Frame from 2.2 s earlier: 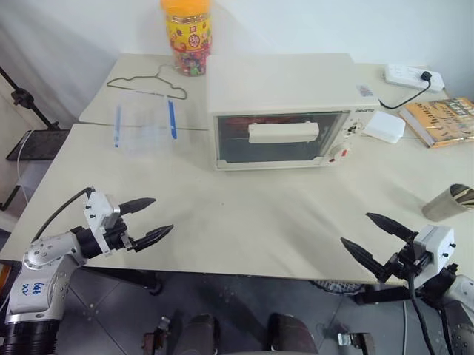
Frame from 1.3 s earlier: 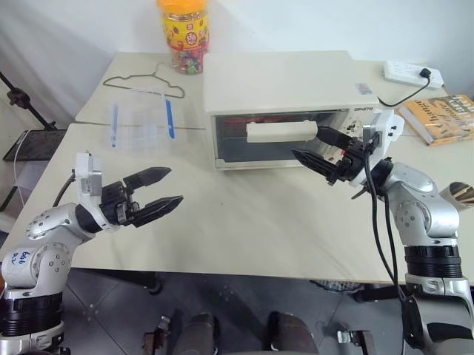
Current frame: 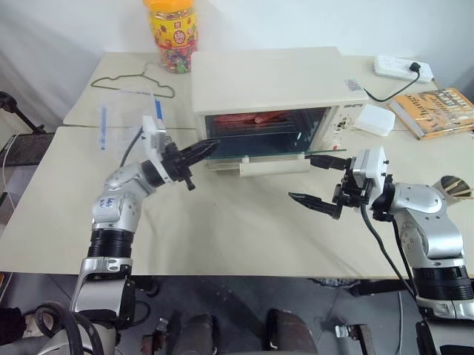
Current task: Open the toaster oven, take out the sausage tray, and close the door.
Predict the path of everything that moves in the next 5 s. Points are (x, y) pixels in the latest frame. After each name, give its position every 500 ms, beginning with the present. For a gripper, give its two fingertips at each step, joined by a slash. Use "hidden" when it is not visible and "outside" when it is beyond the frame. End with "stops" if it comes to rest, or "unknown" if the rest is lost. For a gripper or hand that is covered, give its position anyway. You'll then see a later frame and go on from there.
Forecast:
glass toaster oven door with white handle: (265, 158) (271, 181) (270, 190) (265, 193) (261, 194) (261, 193) (257, 193) (253, 192) (261, 192) (264, 191) (267, 190)
metal baking tray: (253, 118) (259, 118) (260, 118) (254, 118) (249, 118) (249, 117) (247, 125) (247, 134) (260, 156) (270, 172) (264, 179)
red sausage: hidden hidden hidden hidden hidden hidden hidden (235, 125) (245, 141) (253, 157) (244, 160)
red sausage: (236, 118) (242, 118) (243, 118) (236, 118) (231, 117) (231, 115) (229, 126) (228, 137) (240, 158) (248, 175) (241, 182)
red sausage: (272, 115) (278, 115) (279, 115) (272, 115) (267, 115) (267, 113) (267, 123) (269, 135) (281, 155) (291, 169) (286, 171)
left gripper: (218, 140)/(221, 143) (236, 172)/(238, 175) (237, 190)/(239, 193) (203, 181)/(215, 197) (179, 167)/(200, 193) (184, 155)/(205, 180) (194, 139)/(212, 163) (197, 126)/(214, 150) (201, 133)/(215, 153) (203, 146)/(214, 161) (214, 167)/(210, 175)
right gripper: (304, 157)/(288, 194) (355, 186)/(332, 216) (329, 160)/(305, 191) (281, 139)/(270, 156) (251, 128)/(250, 134) (249, 128)/(249, 132) (248, 141)/(248, 144) (248, 155)/(249, 159) (259, 176)/(261, 180) (271, 194)/(273, 198) (268, 200)/(270, 203)

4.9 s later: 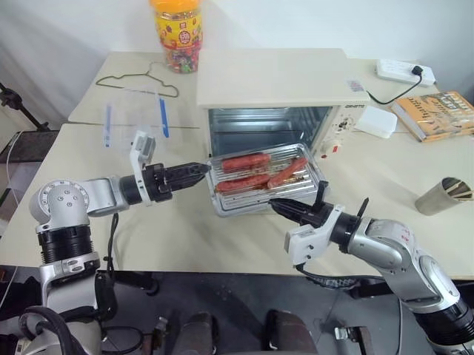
glass toaster oven door with white handle: (267, 190) (267, 190) (267, 190) (267, 190) (267, 189) (267, 187) (270, 171) (271, 136) (270, 136) (279, 136) (285, 137)
metal baking tray: (265, 179) (262, 175) (237, 183) (198, 201) (159, 220) (131, 196) (125, 190) (146, 194) (202, 208) (252, 207) (278, 215)
red sausage: (246, 161) (242, 156) (218, 169) (180, 193) (141, 217) (114, 203) (109, 198) (129, 199) (182, 203) (228, 198) (261, 203)
red sausage: (243, 183) (239, 181) (218, 192) (184, 212) (150, 232) (126, 216) (122, 209) (141, 212) (185, 220) (225, 213) (255, 216)
red sausage: (287, 172) (285, 168) (264, 174) (229, 187) (194, 200) (160, 174) (151, 168) (171, 176) (236, 208) (273, 217) (294, 229)
left gripper: (210, 167)/(206, 175) (221, 169)/(217, 175) (202, 186)/(200, 191) (168, 212)/(166, 217) (133, 238)/(132, 243) (108, 226)/(110, 232) (104, 221)/(106, 226) (122, 218)/(123, 224) (167, 217)/(166, 223) (213, 206)/(210, 211) (245, 204)/(242, 208)
right gripper: (269, 200)/(271, 204) (266, 198)/(268, 204) (280, 199)/(283, 205) (306, 201)/(307, 205) (331, 203)/(332, 206) (321, 204)/(323, 207) (319, 174)/(321, 178) (335, 137)/(332, 146) (355, 199)/(343, 233) (380, 217)/(362, 254) (401, 237)/(378, 275)

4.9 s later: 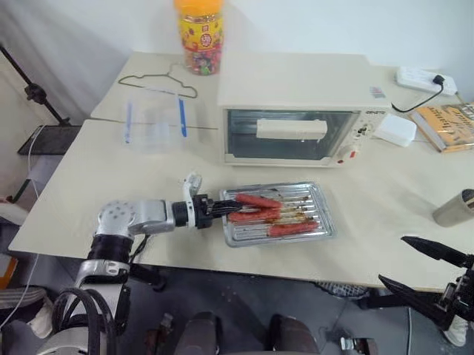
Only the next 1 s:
glass toaster oven door with white handle: (285, 137) (287, 138) (264, 136)
red sausage: (259, 201) (267, 208) (255, 203)
red sausage: (293, 228) (301, 234) (288, 230)
left gripper: (243, 204)/(240, 208) (256, 202)/(250, 207) (212, 210)/(219, 226)
right gripper: (401, 237)/(378, 276) (402, 233)/(377, 271) (384, 222)/(363, 260)

